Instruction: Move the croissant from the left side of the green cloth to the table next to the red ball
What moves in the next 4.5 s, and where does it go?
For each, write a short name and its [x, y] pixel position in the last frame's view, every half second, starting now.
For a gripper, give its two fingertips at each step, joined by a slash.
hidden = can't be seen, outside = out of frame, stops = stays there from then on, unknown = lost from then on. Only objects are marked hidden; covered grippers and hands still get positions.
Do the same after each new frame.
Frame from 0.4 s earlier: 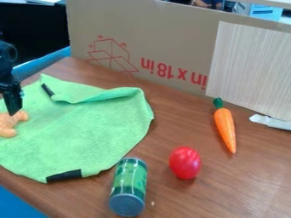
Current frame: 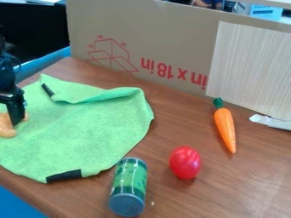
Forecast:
croissant: [9, 123] [14, 122] [19, 120] [24, 119] [59, 118] [97, 116] [130, 125] [158, 139] [170, 143] [173, 143]
black robot gripper: [0, 114]/[15, 125] [3, 113]/[21, 124] [6, 113]/[27, 124] [9, 113]/[33, 124] [43, 113]/[68, 124] [81, 113]/[106, 121] [113, 123]/[139, 129] [142, 138]/[168, 144] [147, 139]/[180, 146] [130, 110]/[167, 112]

